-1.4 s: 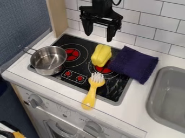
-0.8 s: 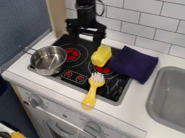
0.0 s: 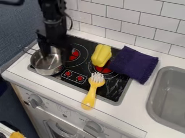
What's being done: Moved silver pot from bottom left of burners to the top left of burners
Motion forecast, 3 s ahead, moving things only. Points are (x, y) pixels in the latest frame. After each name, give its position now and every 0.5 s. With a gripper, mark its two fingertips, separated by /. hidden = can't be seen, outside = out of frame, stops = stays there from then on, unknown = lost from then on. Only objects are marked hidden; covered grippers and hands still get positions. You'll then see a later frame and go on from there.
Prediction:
silver pot: (48, 60) (47, 61) (45, 62) (47, 59) (72, 38) (75, 39) (77, 40)
black robot gripper: (45, 58)/(65, 65) (49, 68)/(64, 72) (56, 70)/(62, 73) (60, 65)/(64, 67) (84, 45)/(88, 47) (86, 45)/(90, 47) (88, 45)/(92, 47)

